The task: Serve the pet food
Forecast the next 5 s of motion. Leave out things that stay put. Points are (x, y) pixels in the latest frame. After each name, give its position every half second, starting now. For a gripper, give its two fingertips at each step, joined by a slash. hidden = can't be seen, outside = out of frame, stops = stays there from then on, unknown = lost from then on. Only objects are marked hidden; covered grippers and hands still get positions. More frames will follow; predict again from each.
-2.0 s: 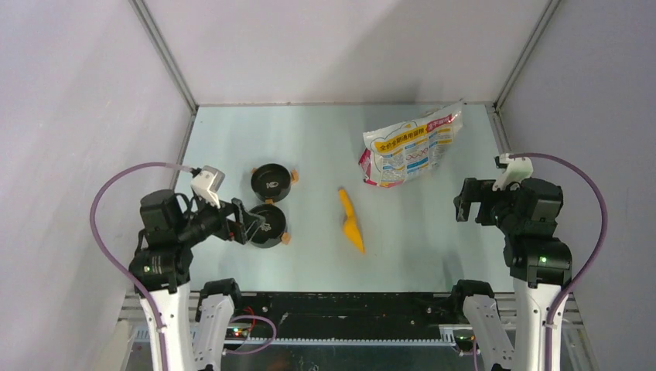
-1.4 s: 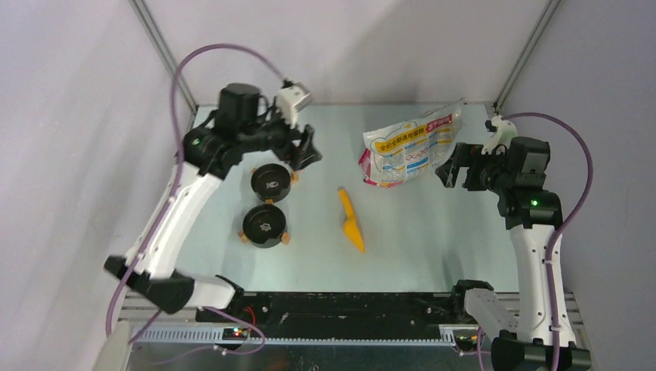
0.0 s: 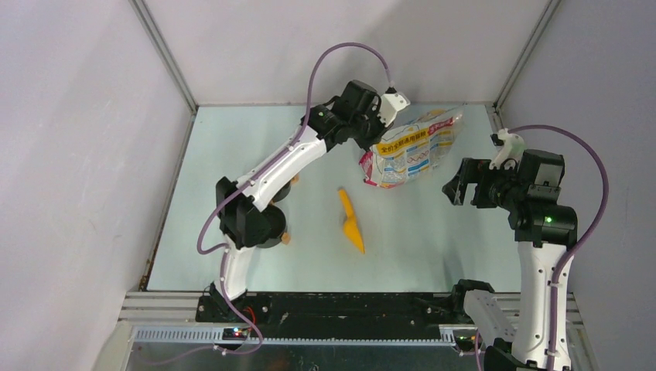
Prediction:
pet food bag: (410, 150) (415, 165) (411, 171) (410, 171) (407, 172) (400, 194) (398, 200) (401, 197) (397, 196) (380, 191) (378, 191)
yellow plastic scoop: (351, 222) (351, 222) (351, 222) (351, 222) (351, 222) (348, 224) (324, 230) (309, 231) stops
robot's left gripper: (381, 141)/(381, 141) (414, 175)/(414, 175) (403, 180)/(408, 197) (331, 171)/(340, 188) (298, 178)/(310, 195) (295, 183)/(307, 200) (307, 183)/(318, 198) (345, 187)/(353, 200) (363, 206)/(367, 220) (355, 219)/(358, 235) (312, 168)/(320, 191)
robot's right gripper: (445, 187)/(475, 187) (447, 163)/(475, 168) (448, 149)/(466, 162) (433, 141)/(453, 149) (418, 156)/(421, 156) (408, 176)/(408, 176) (413, 176)/(429, 174) (455, 180)/(461, 184) (421, 202)/(427, 204) (399, 185)/(405, 186) (442, 151)/(470, 141)

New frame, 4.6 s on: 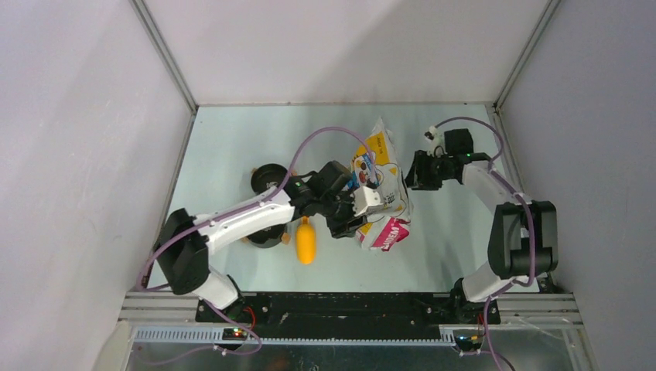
robot's left gripper: (350, 218)/(354, 234) (304, 153)/(316, 178) (330, 160)/(340, 184) (321, 184)/(329, 207) (323, 182)/(331, 206) (323, 181)/(331, 205) (324, 181)/(332, 205) (324, 182)/(333, 205) stops
robot's right gripper: (402, 185)/(411, 187) (444, 151)/(473, 137) (406, 182)/(419, 173) (404, 179)/(414, 175) (406, 180)/(415, 177) stops

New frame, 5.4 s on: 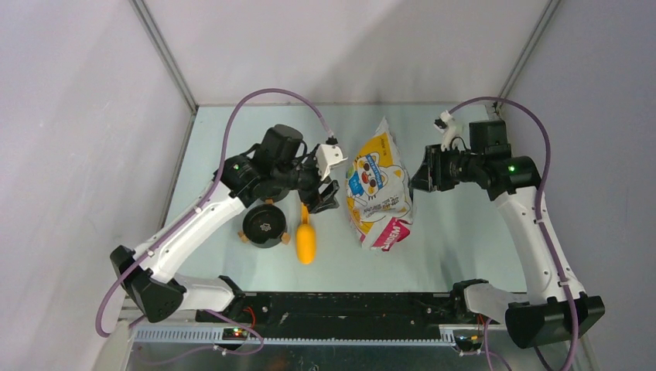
robot's left gripper: (330, 182)/(338, 204) (334, 179)/(342, 201) (334, 179)/(342, 201) (334, 179)/(343, 201) (336, 181)/(344, 202) (336, 182)/(344, 204) (336, 184)/(344, 206) (334, 186)/(341, 208) (331, 188)/(339, 210) (315, 185)/(323, 207) (316, 149)/(332, 169)
robot's right gripper: (410, 184)/(417, 182) (411, 190)/(419, 188) (411, 191)/(420, 189) (418, 185)/(428, 183) (418, 187)/(427, 185) (420, 191)/(429, 189) (421, 194)/(431, 192) (415, 186)/(427, 183) (394, 161)/(406, 156) (379, 128)/(393, 124) (385, 140)/(400, 136)

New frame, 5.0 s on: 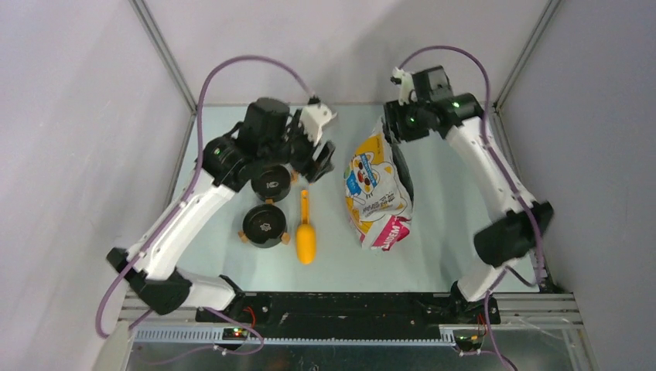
pet food bag: (379, 190) (380, 189) (380, 189) (382, 187) (393, 179) (400, 178) stops
robot's left gripper: (317, 147)/(333, 167) (368, 146)/(387, 152) (377, 157)/(397, 160) (380, 160)/(380, 160) (356, 143)/(356, 143) (362, 142)/(380, 155) (302, 162)/(323, 181) (284, 203)/(305, 222) (293, 192)/(317, 207) (294, 201)/(313, 204) (296, 208)/(312, 209)
robot's right gripper: (385, 141)/(401, 137) (407, 182)/(416, 179) (403, 183)/(412, 180) (402, 175)/(406, 174) (435, 150)/(435, 150) (431, 145)/(450, 142) (448, 172)/(480, 163) (448, 213)/(479, 200) (452, 212)/(486, 199) (450, 212)/(483, 199) (447, 212)/(480, 200)

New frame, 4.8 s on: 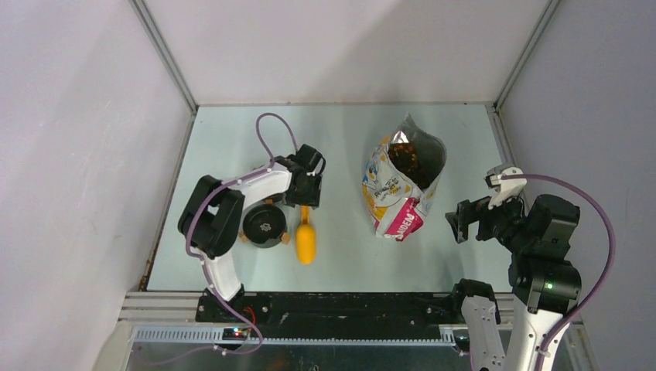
yellow plastic scoop: (305, 232) (300, 231) (305, 211) (311, 197) (318, 183) (322, 169) (321, 162) (322, 161) (345, 158) (368, 195) (374, 214)
robot's left gripper: (295, 205)/(313, 207) (303, 207)/(306, 207) (313, 185)/(316, 185) (329, 177)/(330, 179) (328, 161)/(328, 165) (335, 151)/(334, 154) (333, 138)/(333, 141) (334, 138)/(333, 141) (313, 121)/(318, 150) (293, 204)/(308, 221) (291, 218)/(309, 224)
robot's right gripper: (448, 212)/(481, 199) (446, 211)/(479, 199) (441, 208)/(471, 195) (426, 208)/(447, 188) (399, 174)/(409, 155) (355, 178)/(360, 152) (324, 185)/(326, 162) (318, 188)/(317, 176) (337, 175)/(337, 175) (381, 200)/(381, 200) (393, 221)/(393, 221)

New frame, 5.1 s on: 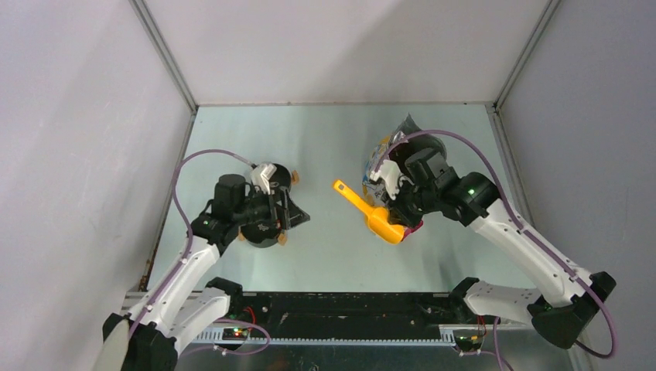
yellow plastic scoop: (374, 215) (361, 208) (354, 210) (347, 211) (341, 212) (341, 214) (342, 215) (342, 218) (332, 232) (322, 238) (317, 204)
robot's left gripper: (289, 212)/(308, 216) (316, 172)/(322, 178) (323, 187)/(326, 189) (323, 197)/(327, 198) (325, 197)/(329, 198) (325, 199)/(327, 200) (325, 200)/(327, 200) (325, 204)/(327, 205) (321, 211)/(323, 213) (310, 224)/(312, 226) (302, 197)/(304, 201)
robot's right gripper: (390, 220)/(390, 220) (376, 215)/(376, 215) (369, 216)/(369, 216) (361, 214)/(361, 214) (357, 215)/(357, 215) (357, 216)/(357, 216) (359, 216)/(359, 216) (360, 217)/(360, 217) (357, 217)/(365, 197) (427, 144)/(447, 137) (440, 163)/(441, 163)

